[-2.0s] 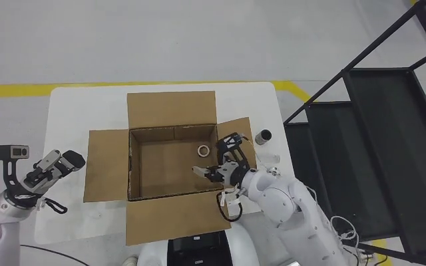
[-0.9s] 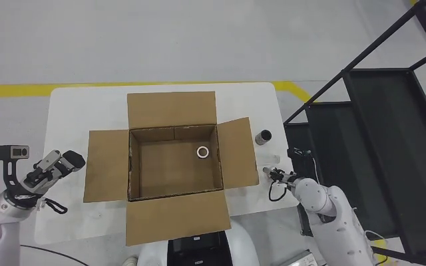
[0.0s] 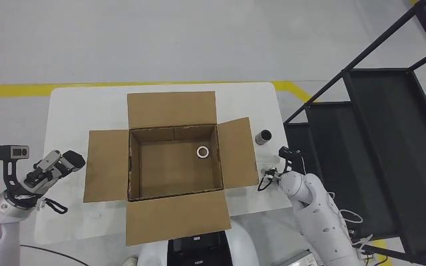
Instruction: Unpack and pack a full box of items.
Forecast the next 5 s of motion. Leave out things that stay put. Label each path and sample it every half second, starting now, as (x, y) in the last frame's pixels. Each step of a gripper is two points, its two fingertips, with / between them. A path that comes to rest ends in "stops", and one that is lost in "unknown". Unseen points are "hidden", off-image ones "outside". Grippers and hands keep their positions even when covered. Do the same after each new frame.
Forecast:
silver flanged metal nut: (272, 174) (278, 162) (284, 150) (233, 148) (188, 161) (192, 166) (204, 170) stops
robot's left gripper: (82, 154)/(55, 153) (82, 154)/(55, 153) (82, 154)/(55, 153) (82, 154)/(55, 153) (82, 154)/(55, 153) (73, 149)/(39, 149) (58, 147)/(10, 148) stops
robot's right gripper: (259, 169)/(286, 181) (270, 171)/(282, 176) (276, 153)/(288, 157) (219, 155)/(233, 149) (175, 162)/(189, 156) (173, 169)/(207, 152) (229, 133)/(261, 130) (266, 120)/(296, 130) (253, 126)/(282, 137) (248, 129)/(276, 141) (253, 133)/(266, 139)

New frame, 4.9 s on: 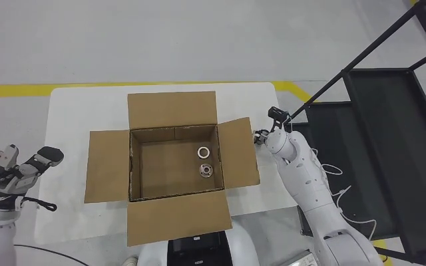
hollow metal cylinder: (262, 137) (262, 135) (263, 123) (259, 104) (219, 127) (186, 155) (182, 160) stops
robot's left gripper: (58, 147)/(9, 148) (58, 147)/(10, 148) (58, 147)/(10, 148) (58, 147)/(10, 148) (58, 147)/(10, 148) (58, 147)/(10, 148) (58, 147)/(10, 148) (65, 146)/(23, 145) (86, 156)/(64, 153) (88, 171)/(78, 164) (94, 165)/(84, 159)
robot's right gripper: (251, 131)/(270, 140) (255, 131)/(265, 137) (258, 124)/(268, 130) (259, 102)/(270, 108) (210, 124)/(224, 123) (178, 161)/(191, 156) (171, 159)/(183, 153) (164, 161)/(192, 149) (170, 166)/(204, 147) (189, 169)/(215, 148) (187, 171)/(213, 151)

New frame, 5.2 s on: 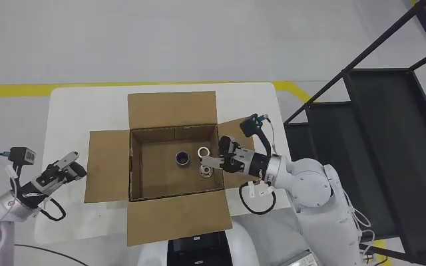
cardboard box: (175, 164) (175, 164) (175, 164) (175, 164) (175, 165) (176, 165) (176, 166) (176, 166) (175, 159) (173, 154) (172, 154)
robot's left gripper: (84, 165)/(74, 154) (91, 157)/(80, 138) (106, 159)/(87, 136) (112, 163)/(82, 142) (139, 169)/(129, 149) (143, 171)/(142, 153) (132, 165)/(106, 150) (114, 164)/(81, 149) (113, 164)/(79, 150) (117, 170)/(84, 160) (127, 182)/(105, 180)
robot's right gripper: (201, 162)/(220, 143) (245, 123)/(260, 127) (233, 137)/(246, 140) (217, 155)/(230, 151) (194, 173)/(209, 162) (186, 174)/(206, 165) (209, 186)/(222, 173) (220, 219)/(234, 209) (220, 241)/(222, 226) (224, 219)/(215, 206) (209, 188)/(210, 183)

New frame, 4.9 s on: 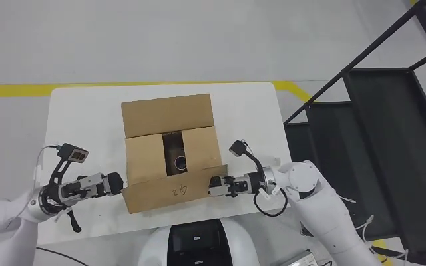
cardboard box: (172, 153) (172, 156) (172, 156) (172, 156) (172, 156) (170, 159) (171, 172) stops
robot's left gripper: (125, 181)/(99, 177) (123, 178)/(94, 181) (137, 186)/(136, 188) (136, 184)/(136, 187) (138, 190)/(138, 194) (138, 190)/(138, 194) (135, 188)/(132, 195) (130, 184)/(121, 193) (133, 178)/(135, 177) stops
robot's right gripper: (211, 193)/(211, 186) (203, 184)/(208, 181) (199, 173)/(207, 171) (207, 121)/(217, 120) (199, 102)/(213, 110) (201, 98)/(207, 107) (208, 118)/(206, 119) (201, 138)/(207, 136) (203, 135)/(210, 134) (227, 143)/(231, 145) (222, 170)/(228, 179)

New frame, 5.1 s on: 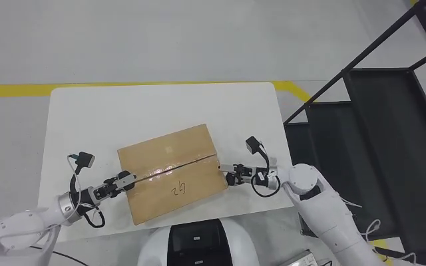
clear tape strip: (265, 161) hidden hidden hidden hidden hidden hidden hidden (209, 146) (212, 133) (208, 127)
robot's right gripper: (219, 167)/(227, 178) (219, 149)/(222, 159) (211, 163)/(215, 161) (203, 165)/(211, 160) (191, 173)/(204, 162) (192, 179)/(205, 164) (197, 166)/(212, 159) (198, 149)/(211, 152) (204, 136)/(213, 139) (208, 129)/(216, 130) (203, 126)/(207, 127)

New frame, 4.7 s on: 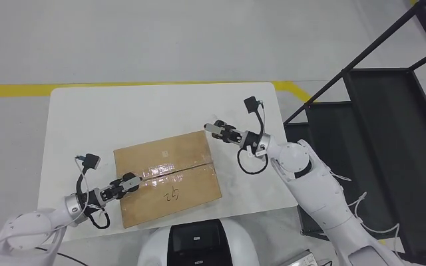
cardboard box: (167, 179) (167, 179) (167, 179) (167, 179) (187, 176) (190, 178) (188, 180) (187, 182) (186, 185) stops
clear tape strip: (210, 129) (206, 126) (198, 141) (196, 140) (212, 138) (210, 154) (207, 153) (200, 160) (195, 166) (192, 171) (190, 175)
robot's left gripper: (135, 180)/(140, 179) (134, 180)/(138, 180) (116, 171)/(111, 172) (117, 174)/(128, 170) (142, 172)/(153, 169) (142, 168)/(149, 164) stops
robot's right gripper: (206, 127)/(214, 128) (204, 128)/(204, 128) (195, 144)/(195, 144) (195, 141)/(195, 141) (210, 139)/(210, 139) (204, 158)/(204, 157) (199, 161)/(199, 161) (191, 167)/(191, 167) (187, 172)/(188, 172) (179, 185)/(190, 174) (169, 198)/(187, 174)

